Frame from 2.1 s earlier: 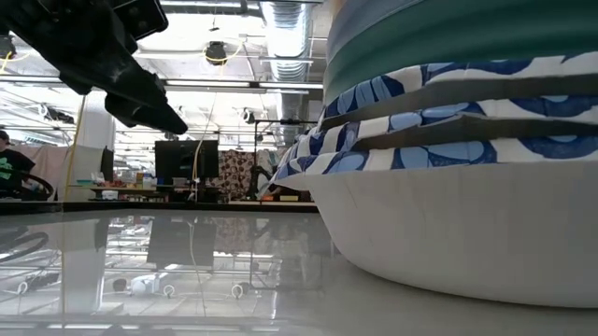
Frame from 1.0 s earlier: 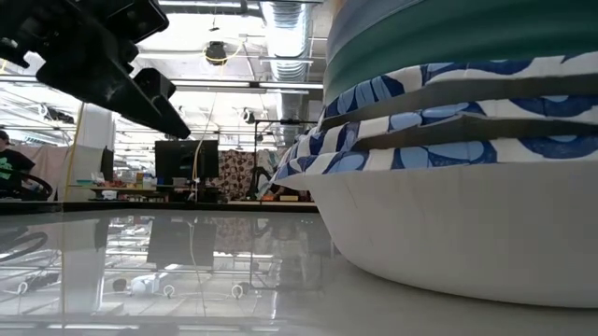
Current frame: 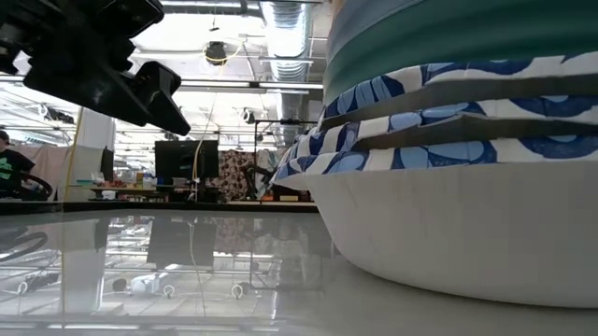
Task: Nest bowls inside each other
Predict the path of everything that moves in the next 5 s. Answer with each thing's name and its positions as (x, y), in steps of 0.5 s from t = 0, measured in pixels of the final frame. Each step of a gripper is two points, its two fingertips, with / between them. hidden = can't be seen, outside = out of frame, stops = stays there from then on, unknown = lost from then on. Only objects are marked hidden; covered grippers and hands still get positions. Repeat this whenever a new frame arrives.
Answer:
blue bowl: (435, 21) (435, 21) (435, 21) (435, 21) (435, 21) (439, 22) (444, 24) (448, 26) stops
orange bowl: (339, 7) (339, 7) (339, 7) (339, 7) (339, 7) (343, 8) (349, 9) (354, 10) stops
robot's left gripper: (185, 130)/(147, 122) (176, 134)/(133, 122) (176, 134)/(133, 124) (176, 134)/(133, 123) (176, 134)/(132, 124) (176, 134)/(133, 124) (178, 134)/(137, 126) stops

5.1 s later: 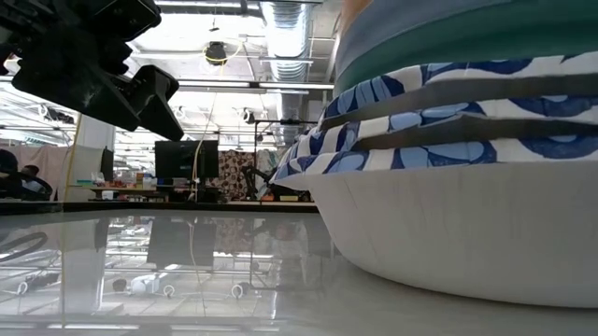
robot's left gripper: (178, 135)/(138, 127) (175, 143)/(136, 137) (175, 142)/(137, 136) (175, 143)/(138, 135) (186, 125)/(150, 109) (198, 68)/(157, 15) outside (184, 54)/(173, 25) (180, 89)/(174, 62) (190, 85)/(186, 54) (187, 88)/(183, 58)
robot's right gripper: outside outside outside outside outside outside outside (460, 56)/(462, 58) (451, 90)/(460, 94) (446, 124)/(460, 124) (430, 148)/(441, 153)

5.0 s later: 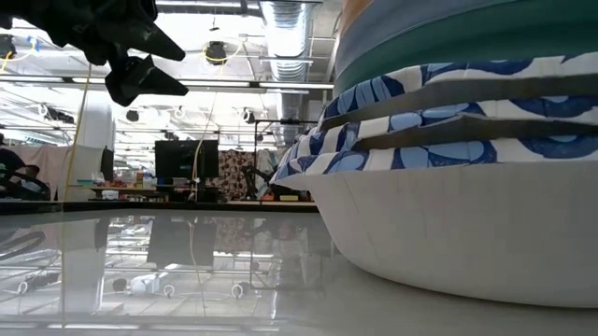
cream bowl: hidden hidden hidden hidden hidden (337, 117) (333, 70) (338, 21) hidden hidden hidden
robot's left gripper: (187, 88)/(183, 58) (182, 91)/(177, 60) (183, 91)/(180, 63) (179, 99)/(175, 73) (183, 81)/(175, 54) (158, 63)/(138, 34) (147, 62)/(120, 36) (129, 38)/(89, 8) (105, 9)/outside (104, 7)/outside (104, 11)/outside
robot's right gripper: (430, 148)/(441, 153) (428, 176)/(437, 178) (433, 187)/(439, 189) (432, 186)/(433, 187) (400, 169)/(400, 170) (364, 139)/(364, 139) (342, 104)/(343, 105) (378, 1)/(378, 3) outside (476, 4)/(476, 6) (484, 0)/(484, 3)

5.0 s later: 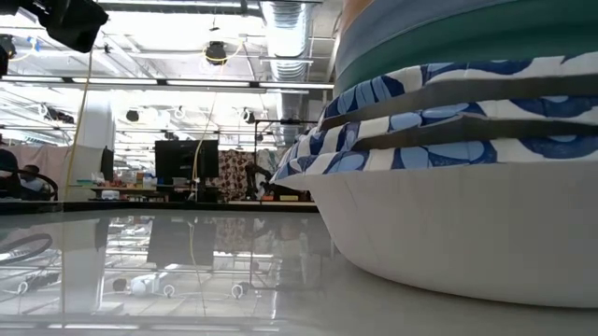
blue-patterned paper bowl: (464, 123) (464, 125) (463, 124) (459, 112) stops
green bowl: (474, 67) (472, 68) (470, 66) (468, 54) stops
blue bowl: (448, 28) (447, 28) (443, 26) (437, 19) stops
orange bowl: (354, 12) (351, 11) (346, 10) (340, 7) (340, 7) stops
robot's left gripper: (104, 11)/outside (108, 14)/outside (108, 15)/outside (108, 28)/outside (109, 24)/outside (109, 21)/outside (114, 17)/outside (111, 14)/outside outside outside outside
robot's right gripper: (484, 0)/(484, 3) (486, 54)/(485, 55) (466, 56)/(466, 58) (462, 52)/(459, 73) (461, 1)/(457, 31) outside (554, 13)/(553, 15) outside outside stops

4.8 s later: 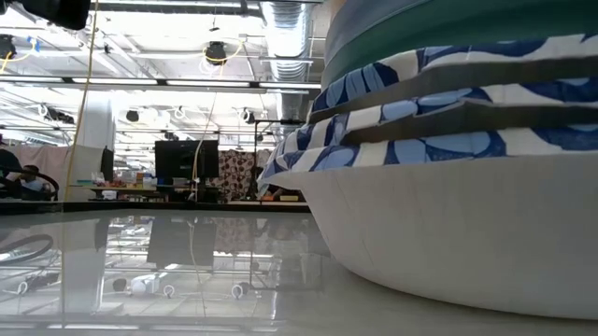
blue-patterned paper bowl: (452, 218) (452, 218) (400, 215) (355, 211) (310, 208) (301, 207) stops
blue-patterned paper bowl: (452, 160) (452, 159) (400, 185) (355, 189) (311, 192) (302, 193) stops
blue-patterned paper bowl: (459, 112) (459, 110) (401, 159) (356, 169) (312, 179) (303, 181) stops
green bowl: (466, 54) (464, 51) (402, 110) (359, 130) (317, 150) (309, 154) stops
blue bowl: (435, 19) (431, 17) (402, 64) (360, 94) (319, 123) (311, 129) stops
orange bowl: (336, 7) (334, 8) (404, 37) (362, 70) (320, 103) (314, 109) stops
red bowl: hidden hidden (404, 11) (363, 49) (323, 87) (317, 94) stops
robot's right gripper: outside outside (572, 179)/(569, 180) (402, 205)/(402, 204) (363, 206)/(363, 205) (348, 116)/(348, 116) outside outside outside outside outside

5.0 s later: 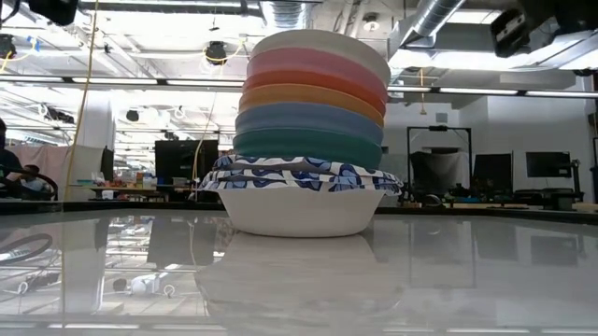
robot's left gripper: outside outside outside (21, 21)/outside (37, 25)/outside (47, 8)/outside outside (24, 11)/outside (89, 45)/(15, 23) (110, 55)/(54, 40) (110, 55)/(55, 40)
robot's right gripper: outside (517, 18)/(512, 21) (519, 18)/(515, 21) (508, 51)/(504, 54) (505, 59)/(502, 62) (505, 85)/(502, 87) (505, 89)/(501, 91) (505, 91)/(502, 93) (505, 92)/(502, 93) (506, 98)/(503, 100) (506, 99)/(503, 101)

